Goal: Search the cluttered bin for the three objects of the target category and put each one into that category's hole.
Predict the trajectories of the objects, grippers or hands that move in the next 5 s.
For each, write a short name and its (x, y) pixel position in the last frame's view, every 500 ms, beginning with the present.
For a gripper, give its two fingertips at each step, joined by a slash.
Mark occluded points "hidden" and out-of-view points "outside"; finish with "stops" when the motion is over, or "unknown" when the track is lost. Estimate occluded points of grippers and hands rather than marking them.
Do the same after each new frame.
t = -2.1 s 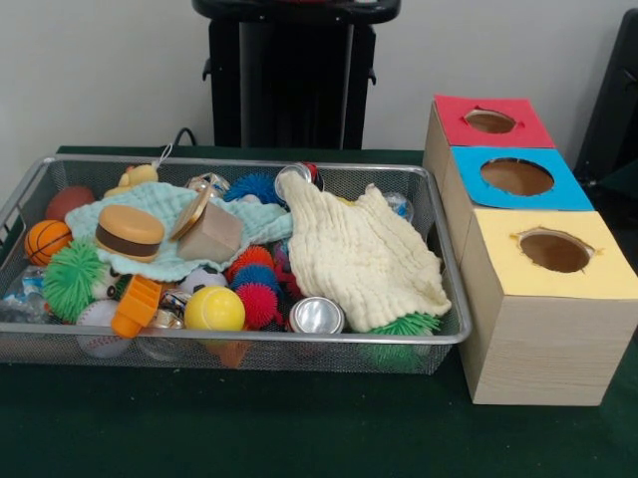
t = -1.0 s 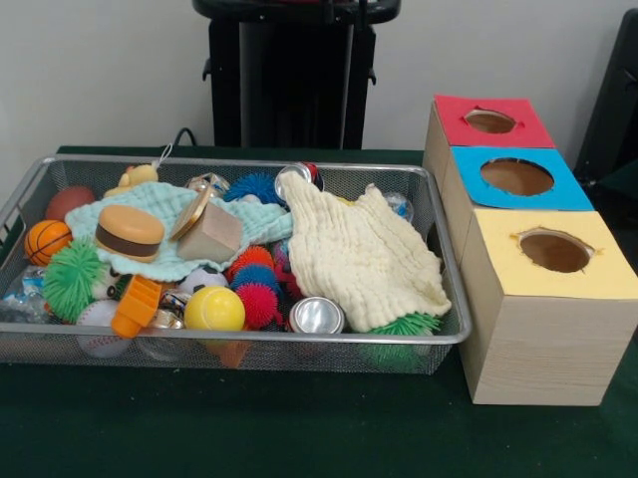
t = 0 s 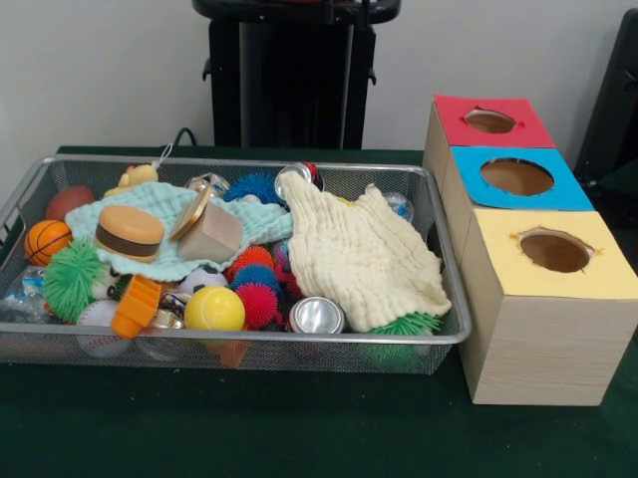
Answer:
gripper: (355, 27)/(329, 23) (351, 27)/(325, 24) (343, 50)/(317, 47) (329, 73)/(301, 70) (318, 96)/(290, 93) (306, 117)/(277, 114) (305, 122)/(276, 119) (297, 124)/(267, 121) (288, 127)/(256, 123) (277, 151)/(243, 147) (249, 185)/(213, 180)

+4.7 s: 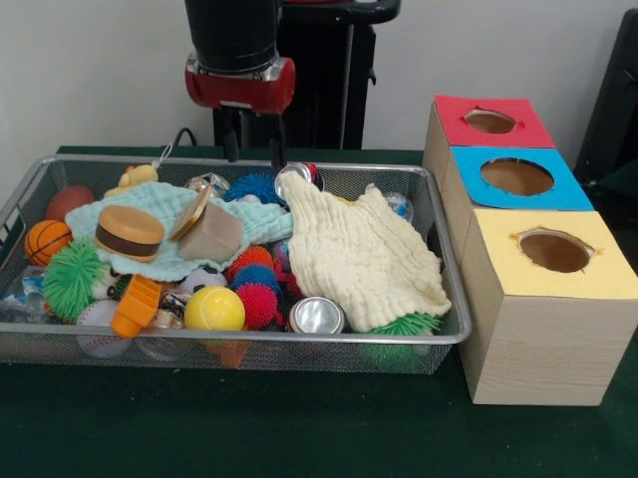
gripper: (265, 168)/(230, 163) (242, 193)/(205, 187) (243, 199)/(204, 194) (237, 202)/(197, 196) (266, 203)/(225, 198) (319, 205)/(277, 202) (359, 206)/(317, 203) (408, 218)/(366, 215) (429, 218)/(385, 215) (409, 216)/(366, 213) (386, 215)/(343, 210)

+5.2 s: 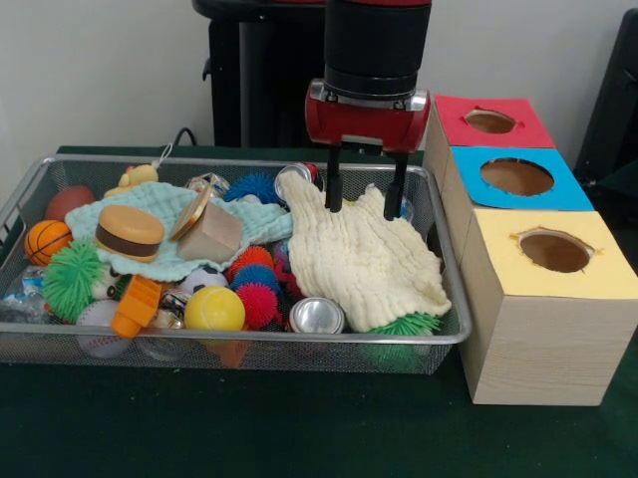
gripper: (378, 216)/(335, 211) (374, 219)/(332, 213) (366, 242)/(327, 236) (355, 259)/(316, 253) (347, 268)/(311, 261) (345, 265)/(310, 258) (343, 262)/(307, 255) (342, 261)/(306, 254) (341, 263)/(305, 256) (314, 258)/(314, 258) (310, 256)/(310, 256)

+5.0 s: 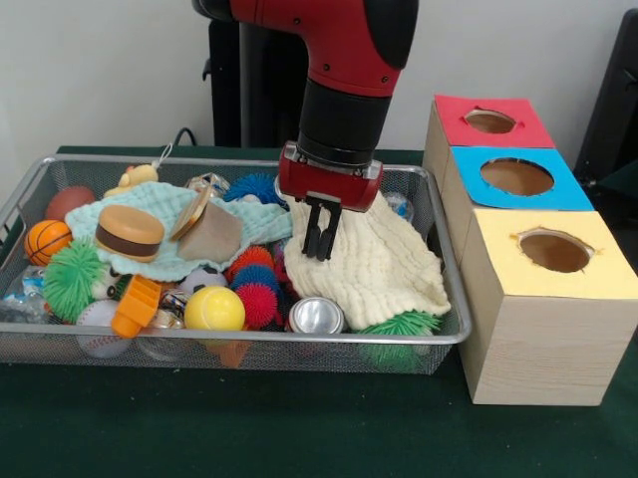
gripper: (310, 256)/(310, 256) (311, 254)/(311, 254) (305, 252)/(305, 252) (269, 247)/(269, 247) (267, 250)/(267, 250) (273, 253)/(273, 253) (285, 253)/(285, 253) (295, 245)/(295, 245) (304, 220)/(304, 220) (299, 217)/(299, 217) (298, 229)/(298, 229)

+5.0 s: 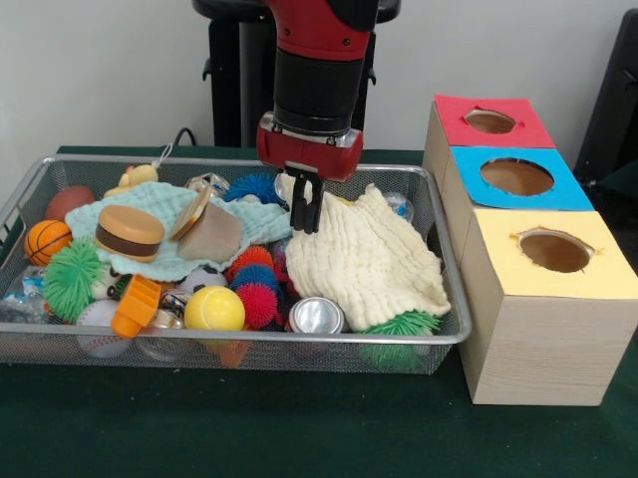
gripper: (297, 228)/(297, 228) (302, 234)/(302, 234) (301, 238)/(301, 238) (294, 238)/(294, 238) (289, 238)/(289, 238) (289, 238)/(289, 238) (307, 242)/(272, 233) (307, 242)/(272, 233) (306, 262)/(272, 254) (304, 286)/(271, 277) (303, 284)/(269, 276)

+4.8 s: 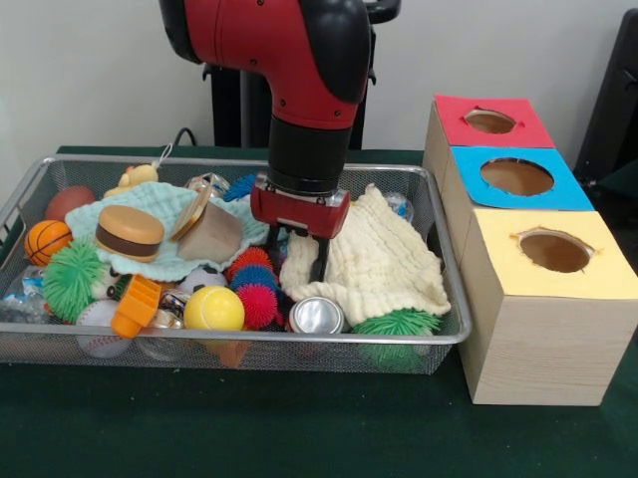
cream cloth: (358, 258) (357, 257) (356, 256) (349, 251) (343, 245) (340, 237) (336, 221) (337, 205) (334, 189) (315, 174) (294, 165)
gripper: (303, 284)/(270, 276) (288, 275)/(288, 275) (282, 271)/(282, 271) (263, 255)/(263, 255) (265, 217)/(265, 217) (280, 191)/(280, 191) (290, 160)/(290, 160) (304, 129)/(304, 129) (308, 108)/(308, 108) (269, 94)/(269, 94) (234, 87)/(234, 87)

